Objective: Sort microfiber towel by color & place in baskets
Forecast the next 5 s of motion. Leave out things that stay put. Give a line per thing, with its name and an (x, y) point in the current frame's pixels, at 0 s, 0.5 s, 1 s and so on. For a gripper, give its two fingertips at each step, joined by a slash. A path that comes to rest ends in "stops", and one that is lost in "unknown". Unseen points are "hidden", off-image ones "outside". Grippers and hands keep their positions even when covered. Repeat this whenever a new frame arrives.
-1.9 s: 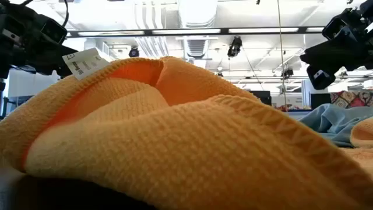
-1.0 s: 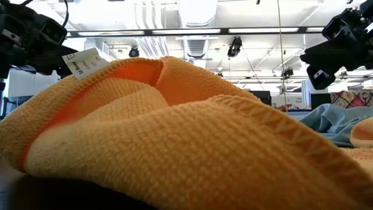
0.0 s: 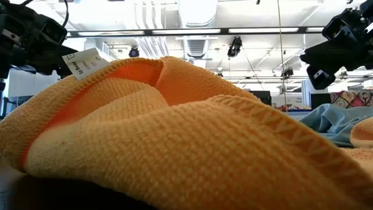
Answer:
robot's left gripper: (91, 64)/(80, 56) (91, 64)/(80, 56) (91, 64)/(80, 56) (92, 64)/(80, 56) (106, 69)/(107, 65) (96, 62)/(101, 58) (96, 59)/(100, 52) (95, 32)/(93, 20) outside outside (124, 21)/(128, 15)
robot's right gripper: (305, 62)/(302, 66) (305, 62)/(302, 66) (304, 62)/(302, 66) (302, 62)/(299, 65) (287, 56)/(286, 60) (285, 61)/(285, 64) (284, 61)/(285, 64) (284, 43)/(284, 47) (298, 15)/(298, 19) (315, 19)/(316, 22) (337, 42)/(339, 43)

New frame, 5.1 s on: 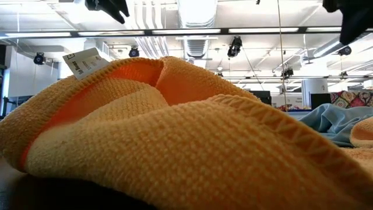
first blue microfiber towel: (338, 125) (338, 125) (338, 125) (338, 125) (338, 125) (338, 127) (338, 130) (339, 131) (337, 130) (322, 118) (272, 85)
robot's right gripper: (342, 45)/(343, 47) (340, 62)/(342, 63) (339, 72)/(340, 74) (332, 86)/(333, 87) (348, 96)/(349, 97) (345, 115)/(344, 112) (350, 136)/(347, 130) (346, 139)/(343, 133) (341, 138)/(341, 137) (328, 120)/(327, 120) (277, 65)/(277, 66)

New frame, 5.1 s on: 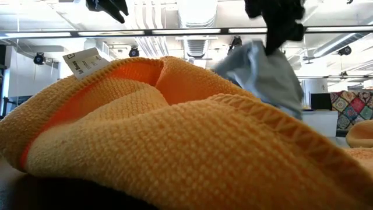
first blue microfiber towel: (262, 79) (243, 54) (243, 48) (248, 45) (263, 52) (277, 77) (289, 112) (294, 120) stops
robot's left gripper: (124, 22)/(127, 16) (124, 22)/(127, 16) (124, 22)/(127, 16) (122, 20)/(125, 14) (118, 15)/(121, 9) (115, 13)/(119, 7) stops
robot's right gripper: (268, 54)/(268, 54) (247, 30)/(247, 30) outside (237, 6)/(237, 6) (262, 29)/(263, 29) (269, 38)/(269, 37) (273, 41)/(279, 38) (224, 6)/(227, 13) outside outside outside

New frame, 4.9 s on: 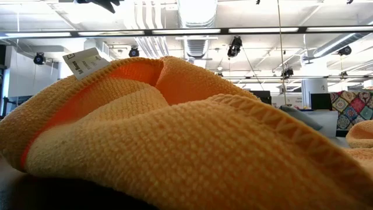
robot's left gripper: (115, 13)/(119, 7) (115, 13)/(119, 7) (115, 13)/(119, 7) (118, 11)/(122, 4) (118, 10)/(122, 4) (113, 5)/outside outside outside stops

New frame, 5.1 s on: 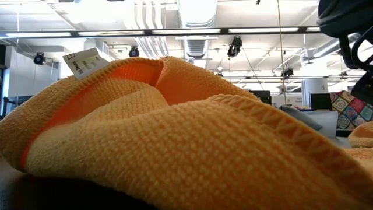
second blue microfiber towel: hidden hidden (363, 79) (294, 40) (281, 29) (290, 28) (299, 41) (298, 55) (288, 63) (280, 70) (277, 73)
orange towel with white tag: (178, 143) (178, 143) (178, 143) (171, 139) (166, 137) stops
orange microfiber towel: (363, 148) (363, 148) (355, 146) (353, 137) (353, 133) stops
robot's right gripper: outside outside outside outside outside outside outside (285, 11)/(285, 11) (274, 26)/(274, 26) (271, 29)/(276, 27) (264, 37)/(269, 36)

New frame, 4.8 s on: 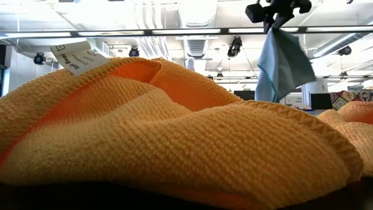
second blue microfiber towel: (280, 70) (272, 77) (288, 111) stops
robot's left gripper: outside outside outside outside outside (71, 7)/outside (59, 62)/(57, 54) (52, 100)/(56, 94) (74, 91)/(72, 86) (68, 91)/(60, 82) (53, 114)/(55, 108)
robot's right gripper: (267, 33)/(273, 31) (271, 41)/(276, 39) (284, 48)/(288, 46) (256, 47)/(262, 47) (223, 24)/(227, 29) (221, 20)/(225, 25) (227, 26)/(231, 31) (238, 35)/(242, 39) stops

